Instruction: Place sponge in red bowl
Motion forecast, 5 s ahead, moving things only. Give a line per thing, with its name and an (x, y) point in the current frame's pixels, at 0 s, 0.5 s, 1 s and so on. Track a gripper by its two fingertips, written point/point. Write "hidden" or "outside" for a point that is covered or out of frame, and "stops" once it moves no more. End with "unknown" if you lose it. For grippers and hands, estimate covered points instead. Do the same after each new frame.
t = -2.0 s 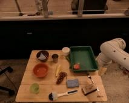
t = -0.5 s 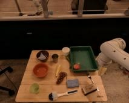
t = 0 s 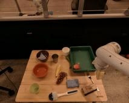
robot's right gripper: (98, 79)/(92, 64) (96, 81)/(90, 66) (94, 83)/(87, 68) (91, 85)/(83, 70) (87, 87)/(79, 72) (84, 89)/(77, 74) (83, 90)/(75, 76) (80, 91)/(73, 77) (78, 92)/(72, 78) (77, 92)/(71, 78) (77, 92)/(71, 78)

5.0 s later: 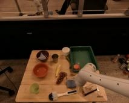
blue-grey sponge: (73, 83) (73, 83) (73, 83) (73, 83) (73, 83) (72, 83) (72, 83) (70, 81) (68, 79) (66, 78) (63, 76)
robot's right gripper: (77, 92)/(71, 78) (77, 92)/(72, 78) (75, 91)/(71, 77) (73, 90)/(69, 76) (72, 89)/(69, 76) (72, 87)/(69, 76) (71, 84)/(70, 79) (71, 83)/(71, 81) (72, 82)/(72, 80) (71, 80)/(71, 78) (69, 78)/(69, 76)

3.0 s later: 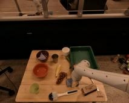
blue-grey sponge: (72, 83) (70, 81) (68, 79) (66, 78) (63, 76) (61, 75) (59, 73) (56, 72) (54, 70) (52, 68) (50, 67)
robot's right gripper: (71, 84)/(70, 79) (71, 83)/(71, 81) (72, 82)/(72, 80) (71, 80)/(71, 78) (69, 78)/(69, 76) (66, 76)/(66, 74) (62, 74)/(62, 73) (58, 72)/(58, 71) (54, 70)/(54, 69) (51, 69)/(51, 68) (49, 68)/(48, 66)

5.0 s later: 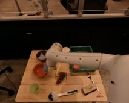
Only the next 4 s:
blue-grey sponge: (50, 67) (49, 67) (48, 66) (47, 66) (46, 66) (45, 65) (44, 65) (43, 65) (42, 65)
robot's right gripper: (49, 68)/(48, 66) (46, 67)/(46, 66) (44, 66)/(44, 65) (43, 66)/(43, 64) (42, 65)/(42, 64) (42, 65)/(41, 64) (41, 65)/(41, 63) (41, 65)/(41, 64) (40, 65)/(40, 64)

